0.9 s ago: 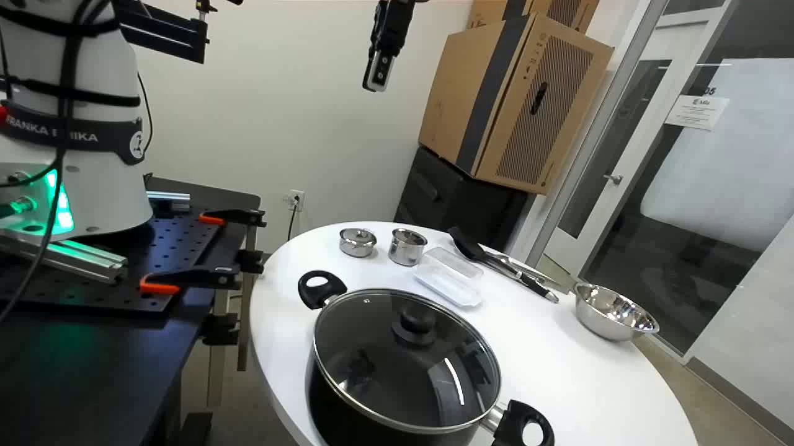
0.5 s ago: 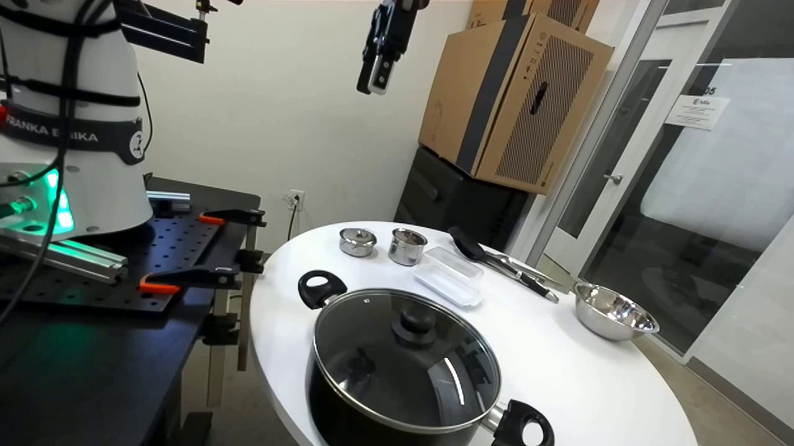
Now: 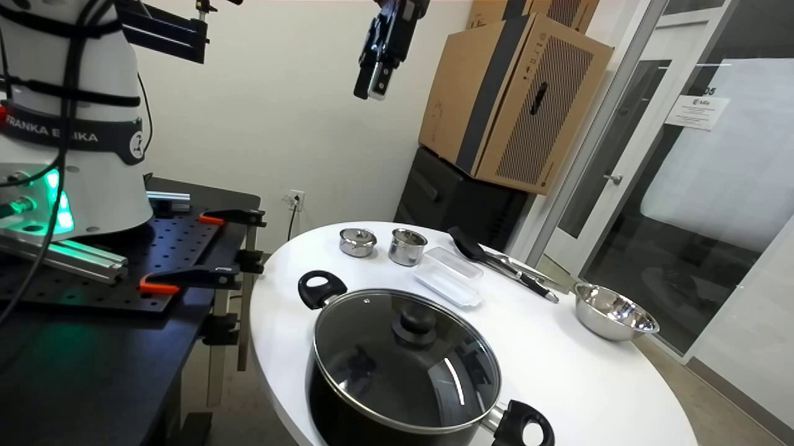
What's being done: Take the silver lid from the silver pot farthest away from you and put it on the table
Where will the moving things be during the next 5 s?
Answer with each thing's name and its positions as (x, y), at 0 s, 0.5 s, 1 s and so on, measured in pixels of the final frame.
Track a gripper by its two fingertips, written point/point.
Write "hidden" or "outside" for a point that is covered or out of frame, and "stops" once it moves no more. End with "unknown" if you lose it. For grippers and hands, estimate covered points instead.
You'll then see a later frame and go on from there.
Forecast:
gripper: (377, 99)/(362, 100) (389, 115)/(368, 110) (398, 151)/(366, 137) (414, 180)/(381, 162) (422, 184)/(389, 167) (423, 188)/(390, 174) (418, 205)/(385, 191) (430, 207)/(398, 193) (429, 210)/(397, 198) (428, 217)/(396, 208) (432, 224)/(400, 214)

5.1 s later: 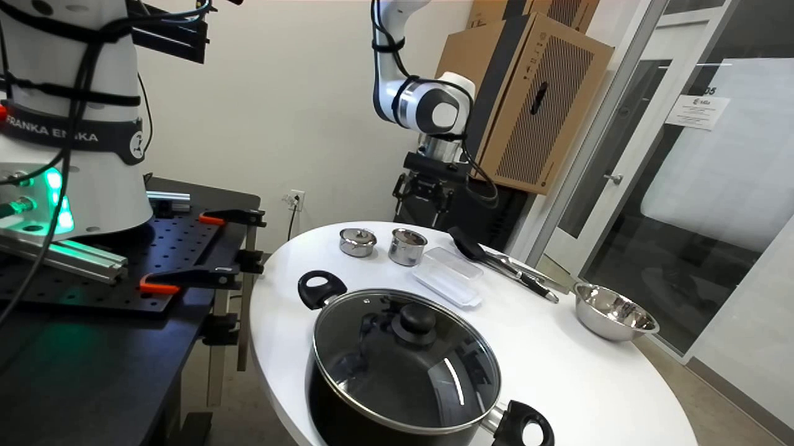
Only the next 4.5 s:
small silver lid: (409, 237) (409, 237) (409, 237) (410, 237) (412, 237) (404, 240) (396, 243) (388, 246) (383, 258) (380, 268)
gripper: (432, 225)/(400, 215) (429, 231)/(398, 221) (427, 235)/(398, 225) (419, 237)/(407, 233) (413, 235)/(413, 235) (415, 226)/(414, 226) (413, 218)/(413, 218) (391, 243)/(391, 242) (382, 251)/(382, 251) (383, 266)/(383, 266)

